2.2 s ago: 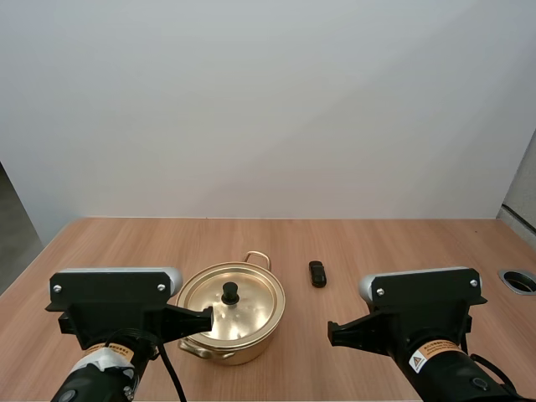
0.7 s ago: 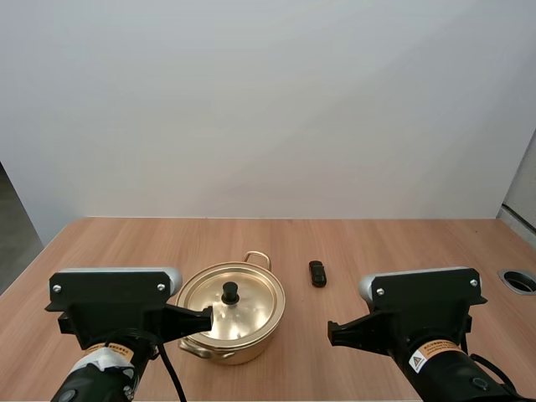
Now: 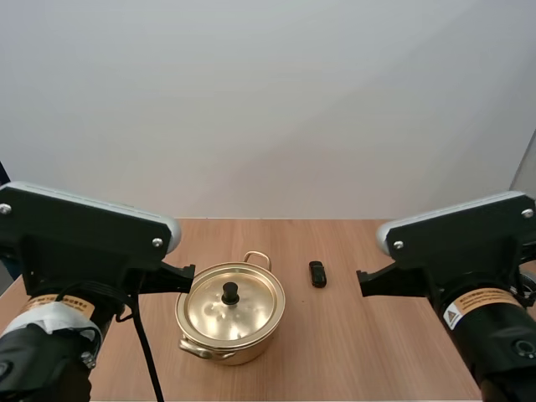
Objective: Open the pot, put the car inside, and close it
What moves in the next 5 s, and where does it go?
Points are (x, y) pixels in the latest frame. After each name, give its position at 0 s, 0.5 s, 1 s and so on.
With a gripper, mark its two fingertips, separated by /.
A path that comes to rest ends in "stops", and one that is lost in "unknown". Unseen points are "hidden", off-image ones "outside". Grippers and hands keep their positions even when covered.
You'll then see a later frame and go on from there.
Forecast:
gold pot lid with black knob: (230, 304) (230, 304) (230, 304) (230, 304) (230, 304) (230, 304) (230, 304) (230, 304) (230, 304) (234, 301) (233, 191)
robot's left gripper: (126, 216)/(126, 216) (126, 174)/(126, 174) (191, 196)/(191, 196) (197, 238)/(226, 244) (197, 259)/(225, 264) (206, 269)/(232, 274) (207, 278)/(230, 290) (215, 273)/(238, 285) (218, 283)/(240, 293) (223, 291)/(235, 297) (230, 197)/(244, 204)
robot's right gripper: (416, 227)/(416, 227) (425, 220)/(425, 220) (406, 244)/(406, 244) (405, 244)/(405, 244) (405, 245)/(405, 245) (404, 245)/(404, 245) (408, 245)/(408, 245) (408, 245)/(408, 245) (407, 245)/(407, 245) (407, 245)/(407, 245) (379, 224)/(379, 224)

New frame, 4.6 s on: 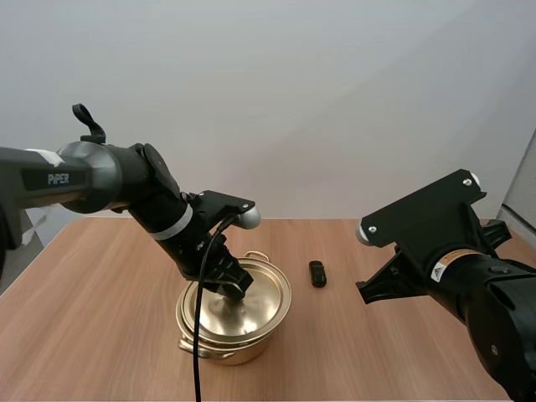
gold pot lid with black knob: (236, 300) (232, 163) (195, 73) (165, 0) (169, 0) (170, 0) (158, 0) (152, 0) (145, 0) (142, 0) (167, 47)
small black toy car: (317, 274) (317, 274) (317, 274) (317, 274) (317, 274) (316, 270) (302, 235) (254, 228) (204, 262) (220, 299) (227, 323)
robot's left gripper: (227, 287)/(238, 294) (217, 154)/(233, 160) outside outside outside outside outside outside outside outside (139, 0)/(166, 7)
robot's right gripper: (407, 247)/(407, 247) (367, 216)/(367, 216) (338, 210)/(354, 205) (309, 269)/(336, 260) (304, 276)/(331, 266) (311, 275)/(326, 270) (313, 239)/(328, 233) (266, 234)/(281, 225) (208, 266)/(221, 257) (220, 304)/(232, 293) (223, 283)/(224, 282)

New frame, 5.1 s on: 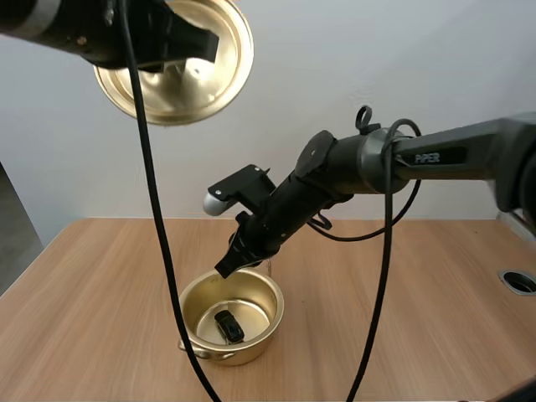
gold pot lid with black knob: (173, 59) (192, 146) (210, 234) (220, 290) (221, 296) (225, 298) (239, 304) stops
robot's left gripper: (153, 43)/(177, 48) (185, 183)/(200, 186) (199, 258)/(211, 262) (216, 282)/(216, 282) (211, 273)/(215, 276) (204, 278)/(216, 284) (210, 274)/(221, 281) (236, 260)/(247, 266) (243, 284)/(253, 289) (229, 282)/(239, 287) (247, 281)/(256, 286)
robot's right gripper: (229, 265)/(229, 265) (272, 215)/(272, 215) (367, 186)/(367, 186) (380, 182)/(380, 182) (380, 183)/(380, 183) (379, 183)/(379, 183) (377, 183)/(377, 183) (374, 193)/(374, 193) stops

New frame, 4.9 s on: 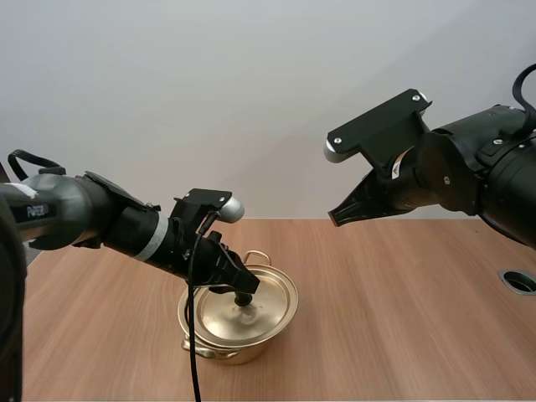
gold pot lid with black knob: (243, 306) (241, 304) (236, 300) (232, 297) (230, 296) (227, 294) (222, 291) (216, 290) (213, 290) (217, 292) (217, 292)
gold pot with two handles: (231, 313) (231, 313) (228, 310) (224, 305) (223, 304) (220, 302) (217, 299) stops
robot's left gripper: (246, 282)/(256, 287) (250, 284)/(259, 287) (248, 291)/(256, 296) (247, 288)/(255, 292) (224, 249)/(240, 260) (217, 270)/(237, 280) (220, 275)/(231, 281) (217, 270)/(228, 277) (209, 270)/(220, 278) (207, 265)/(233, 280) (208, 254)/(236, 280)
robot's right gripper: (374, 193)/(374, 193) (374, 193)/(374, 193) (374, 193)/(374, 193) (374, 193)/(374, 193) (374, 193)/(374, 193) (373, 193)/(373, 193) (373, 193)/(373, 193) (373, 193)/(373, 193) (373, 193)/(373, 193) (373, 193)/(373, 193) (366, 207)/(366, 207)

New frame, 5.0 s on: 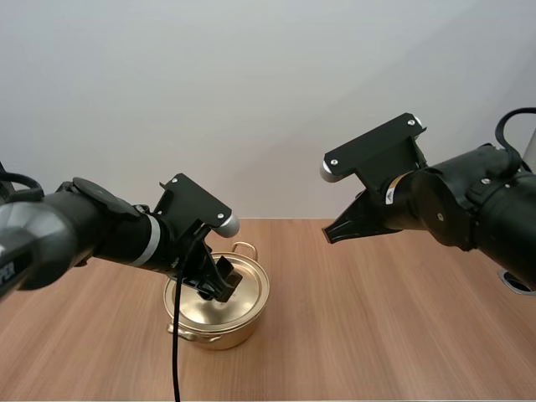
robot's left gripper: (208, 254)/(236, 280) (156, 166)/(205, 189) (141, 202)/(198, 224) (112, 234)/(170, 234) (132, 257)/(185, 254) (125, 258)/(179, 257) (155, 282)/(174, 282) (153, 265)/(153, 265) (141, 267)/(142, 267) (147, 276)/(147, 276) (154, 286)/(154, 286)
robot's right gripper: (366, 207)/(366, 207) (355, 185)/(355, 185) (411, 195)/(411, 195) (403, 286)/(403, 286) (402, 271)/(402, 271) (402, 271)/(402, 271) (401, 272)/(401, 272) (401, 273)/(401, 273) (379, 295)/(379, 295) stops

